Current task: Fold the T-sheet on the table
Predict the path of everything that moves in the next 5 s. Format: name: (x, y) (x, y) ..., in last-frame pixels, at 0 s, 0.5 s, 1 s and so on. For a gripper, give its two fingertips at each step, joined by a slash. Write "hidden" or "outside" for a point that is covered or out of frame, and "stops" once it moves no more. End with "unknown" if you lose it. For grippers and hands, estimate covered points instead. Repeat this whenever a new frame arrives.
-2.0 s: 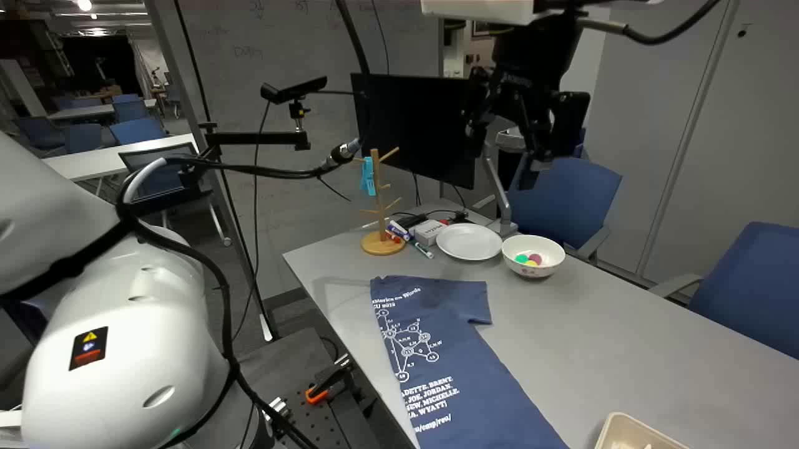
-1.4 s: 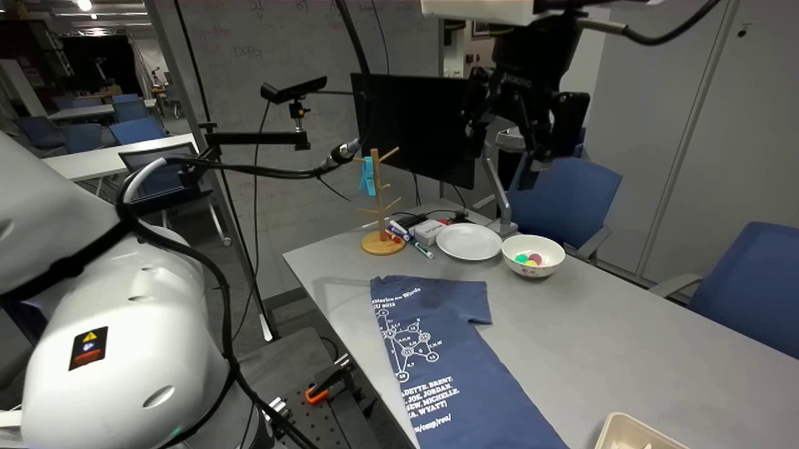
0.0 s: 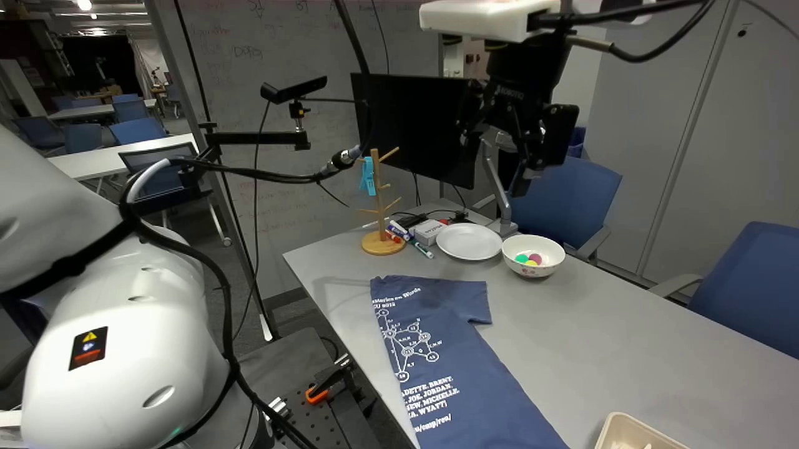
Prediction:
gripper: (519, 196)/(472, 168) (494, 232)/(451, 210) (480, 260)/(439, 240) (474, 264)/(431, 247) (451, 267)/(412, 258) (445, 266)/(410, 260) (444, 271)/(409, 266) (435, 288)/(403, 286) (432, 289)/(402, 291) (431, 291)/(406, 294) (428, 289)/(420, 290)

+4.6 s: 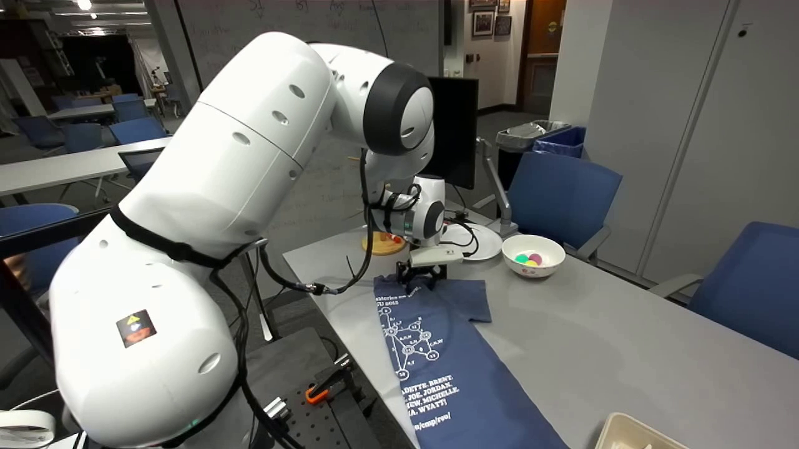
blue printed T-shirt: (456, 370) (457, 368) (455, 360) (445, 344) (442, 335) (444, 338) (448, 345) (450, 349) stops
gripper: (431, 290)/(409, 293) (427, 288)/(421, 288) (418, 265)/(413, 266) (405, 233)/(401, 234) (419, 228)/(415, 229) (429, 242)/(424, 243) (445, 258)/(434, 260) (457, 274)/(423, 278) (443, 276)/(406, 278) (439, 281)/(404, 283) (446, 297)/(412, 300)

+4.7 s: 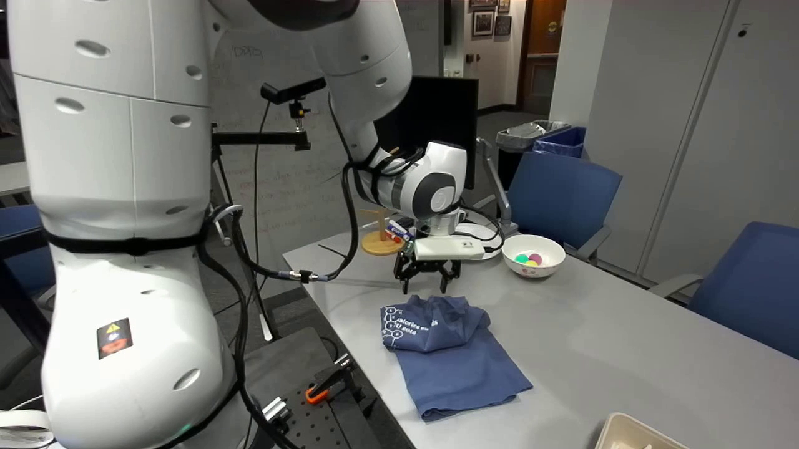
gripper: (442, 291)/(407, 292) (447, 298)/(414, 302) (448, 301)/(419, 307) (444, 306)/(426, 310) (439, 304)/(436, 305) (437, 304)/(434, 304) (454, 324)/(451, 324) (459, 347)/(440, 347) (468, 342)/(425, 340) (424, 315)/(386, 311) (424, 319)/(387, 314)

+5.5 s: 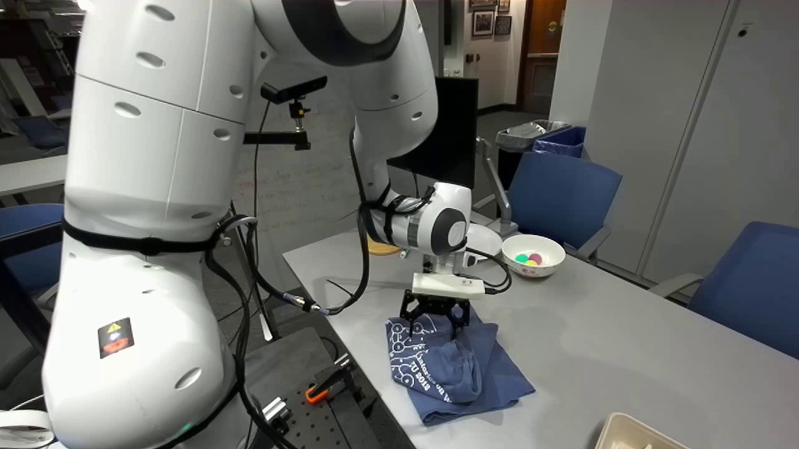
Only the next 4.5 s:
gripper: (450, 339)/(412, 335) (464, 355)/(424, 350) (451, 363)/(411, 356) (440, 366)/(398, 356) (424, 365)/(385, 351) (426, 356)/(389, 342) (423, 310)/(386, 299) (421, 303)/(383, 293) (426, 300)/(390, 291) (412, 280)/(378, 272)

